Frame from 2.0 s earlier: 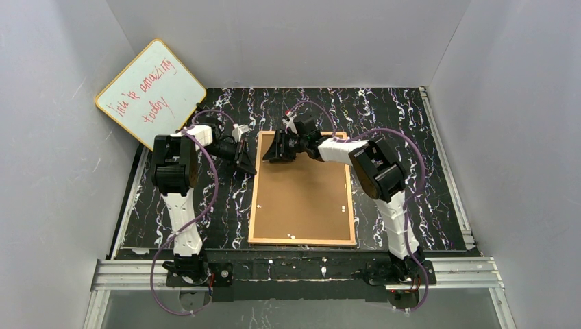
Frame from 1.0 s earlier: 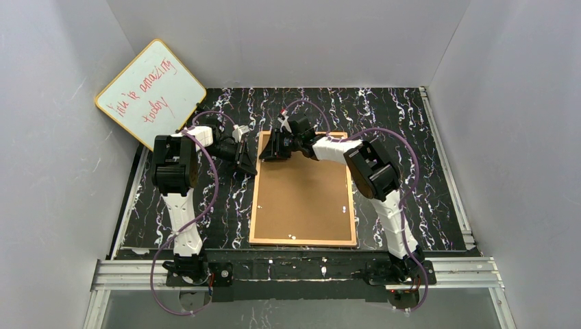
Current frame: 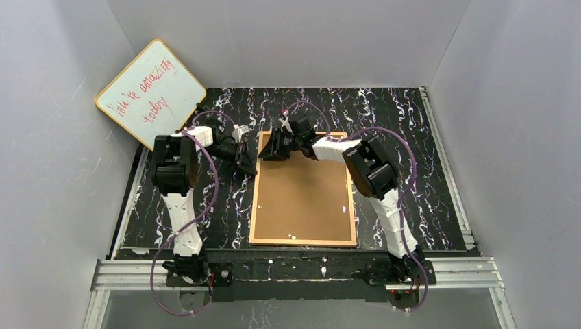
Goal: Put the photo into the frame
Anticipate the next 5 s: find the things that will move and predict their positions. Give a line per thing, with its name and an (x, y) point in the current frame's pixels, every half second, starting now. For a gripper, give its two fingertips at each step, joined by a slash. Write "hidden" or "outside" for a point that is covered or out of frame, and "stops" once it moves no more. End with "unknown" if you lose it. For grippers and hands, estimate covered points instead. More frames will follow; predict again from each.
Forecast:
wooden picture frame: (302, 186) (302, 186) (302, 186) (302, 186) (302, 186) (303, 186) (303, 186) (307, 173) (309, 170) (309, 170) (310, 175)
robot's left gripper: (256, 174)/(258, 174) (256, 174)/(257, 174) (256, 175)/(257, 174) (256, 175)/(257, 174) (255, 178)/(256, 178) (245, 199)/(246, 200) (251, 206)/(252, 207) (282, 218)/(284, 221) (258, 161)/(266, 170) (246, 146)/(255, 148) (247, 164)/(251, 165)
robot's right gripper: (259, 157)/(263, 159) (256, 155)/(264, 159) (259, 160)/(266, 164) (256, 157)/(262, 160) (260, 155)/(269, 161) (351, 130)/(364, 144) (341, 143)/(353, 157) (299, 113)/(312, 123) (343, 109)/(360, 123) (352, 178)/(370, 194) (352, 184)/(369, 200)

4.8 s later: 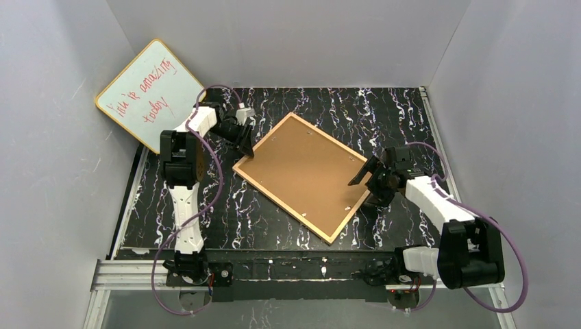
robot's left gripper: (248, 156)/(254, 157) (245, 181)/(249, 182) (242, 201)/(247, 201) (247, 184)/(249, 183) stops
robot's right gripper: (351, 184)/(368, 200) (358, 174)/(374, 190) (364, 144)/(379, 160) (308, 143)/(322, 151) (261, 159)/(274, 166) (251, 162)/(264, 169) (248, 163)/(259, 170) stops

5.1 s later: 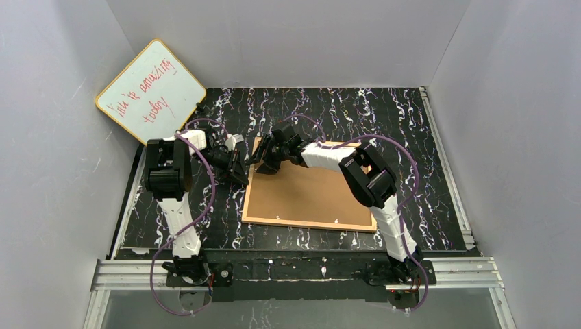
robot's left gripper: (248, 184)/(249, 183) (248, 183)/(249, 183) (244, 181)/(245, 181) (239, 192)/(242, 193) (244, 202)/(246, 203) (249, 214)/(251, 216) (253, 184)/(255, 188) (237, 156)/(242, 158) (240, 164)/(242, 164) (243, 191)/(244, 191) (239, 194)/(243, 194)
robot's right gripper: (247, 164)/(257, 171) (247, 163)/(256, 171) (253, 153)/(268, 165) (362, 125)/(377, 141) (362, 153)/(378, 169) (338, 129)/(354, 142) (327, 121)/(343, 133) (352, 157)/(369, 173) (348, 185)/(364, 201) (346, 161)/(361, 178) (346, 132)/(361, 147)

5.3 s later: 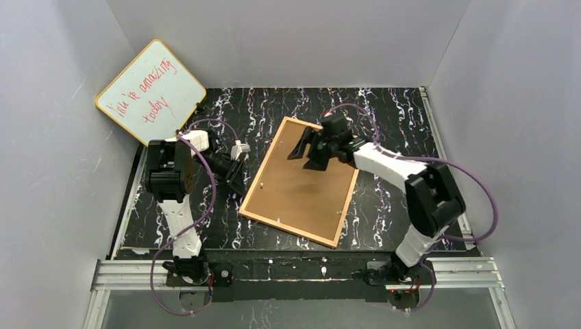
robot's left gripper: (243, 195)/(246, 195) (245, 197)/(247, 197) (245, 197)/(247, 197) (245, 199)/(247, 199) (245, 201)/(247, 201) (246, 201)/(247, 201) (246, 201)/(248, 201) (248, 203)/(250, 203) (251, 204)/(252, 204) (249, 176)/(254, 176) (257, 150)/(261, 149)
robot's right gripper: (289, 157)/(304, 166) (262, 179)/(275, 185) (256, 181)/(269, 187) (254, 180)/(265, 186) (251, 181)/(262, 187) (250, 180)/(260, 186) (250, 180)/(260, 186) (250, 177)/(260, 184) (257, 175)/(267, 183) (273, 139)/(283, 147) (282, 134)/(291, 140)

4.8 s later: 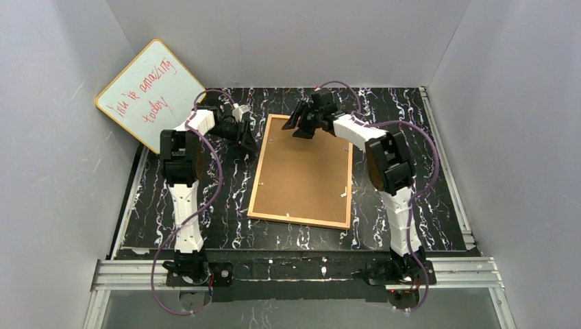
robot's left gripper: (253, 152)/(259, 151) (261, 150)/(263, 150) (267, 157)/(269, 156) stops
robot's right gripper: (283, 129)/(293, 135) (278, 132)/(287, 138) (272, 136)/(280, 141) (274, 137)/(282, 142) (275, 138)/(283, 143) (275, 138)/(282, 143) stops

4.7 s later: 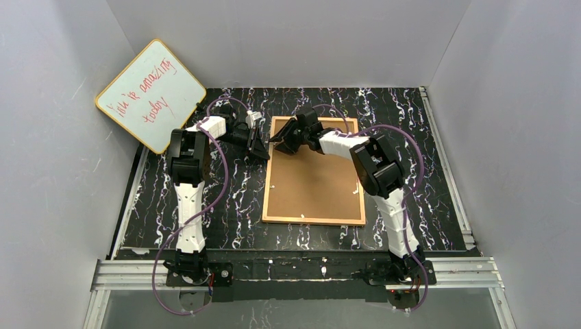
wooden picture frame: (314, 168) (314, 168) (314, 168) (314, 168) (314, 168) (312, 168) (304, 171) (302, 172) (304, 174) (313, 177) (319, 177)
robot's left gripper: (268, 159)/(270, 159) (268, 159)/(270, 159) (268, 160)/(270, 159) (262, 166)/(266, 166) (264, 192)/(268, 194) (282, 221)/(285, 224) (276, 176)/(279, 182) (228, 146)/(234, 148) (233, 156)/(238, 159) (246, 184)/(250, 189) (247, 183)/(251, 185)
robot's right gripper: (271, 140)/(277, 147) (272, 138)/(277, 144) (269, 134)/(277, 144) (341, 116)/(354, 133) (353, 129)/(364, 144) (308, 110)/(320, 123) (340, 107)/(355, 122) (352, 162)/(368, 179) (351, 175)/(367, 192) (363, 154)/(378, 171) (343, 134)/(358, 149)

